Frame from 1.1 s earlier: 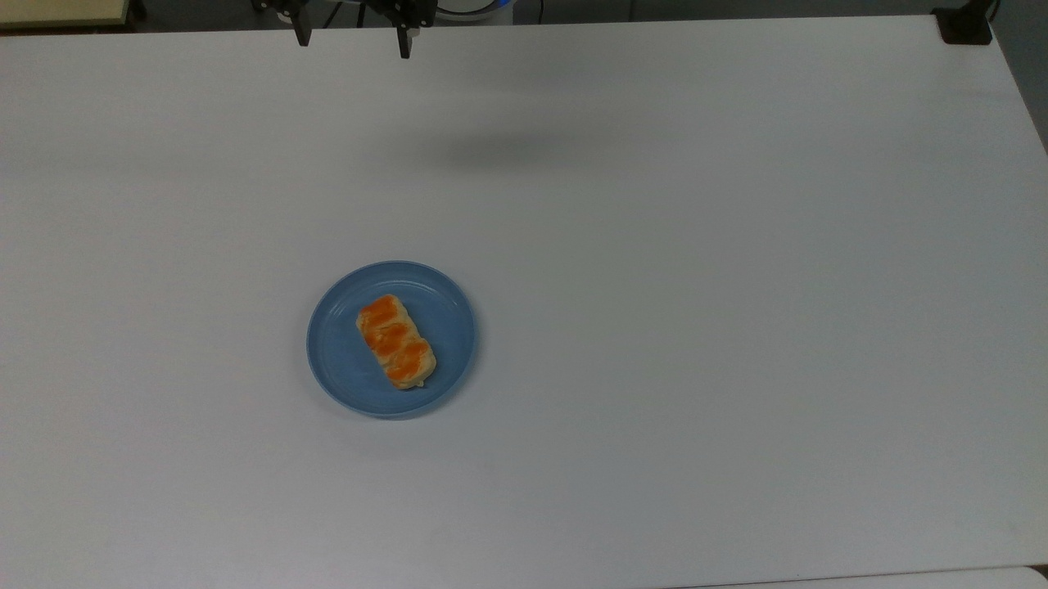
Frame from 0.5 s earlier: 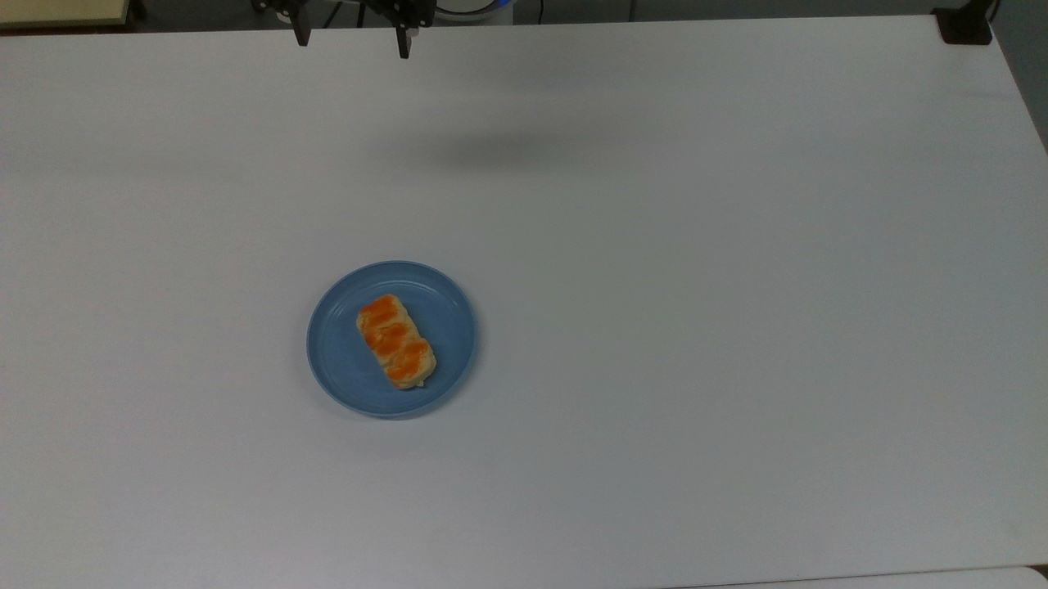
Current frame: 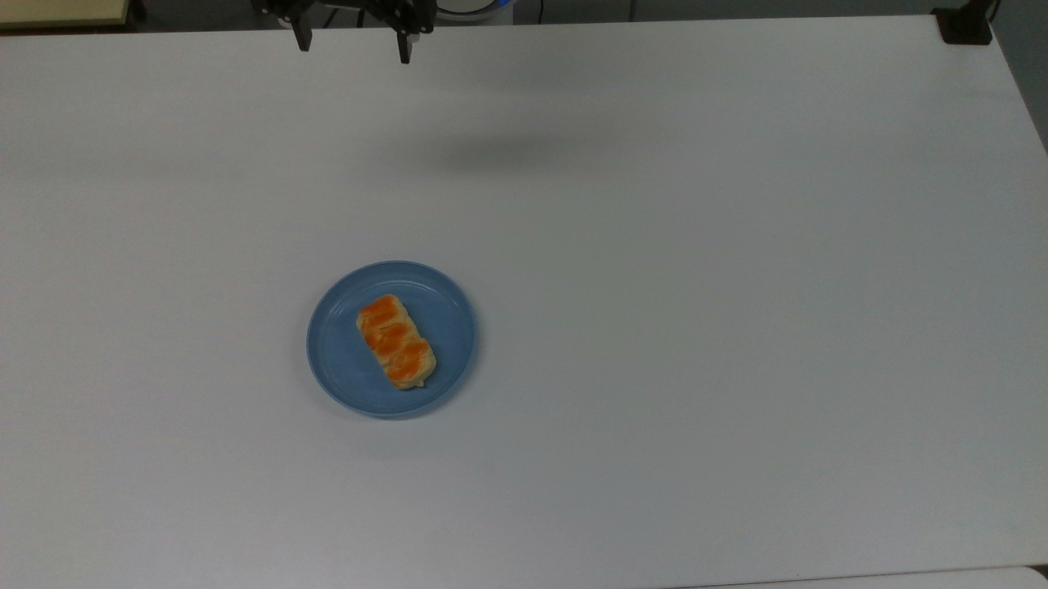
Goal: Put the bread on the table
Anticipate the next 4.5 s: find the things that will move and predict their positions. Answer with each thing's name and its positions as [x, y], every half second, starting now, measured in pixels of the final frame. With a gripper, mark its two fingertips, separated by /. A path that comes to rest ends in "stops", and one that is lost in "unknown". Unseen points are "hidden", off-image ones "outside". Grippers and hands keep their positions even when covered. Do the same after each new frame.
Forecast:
golden bread roll: [396, 342] [396, 342] [396, 342] [396, 342] [395, 345] [397, 345] [454, 327] [544, 319] [562, 322] [562, 322]
gripper: [312, 46]/[402, 57] [316, 114]/[405, 121] [336, 250]/[418, 246] [353, 316]/[430, 306] [361, 351]/[432, 342] [383, 363]/[402, 361] [441, 335]/[461, 334] [542, 320]/[575, 320] [531, 313]/[604, 312] [454, 219]/[537, 227]

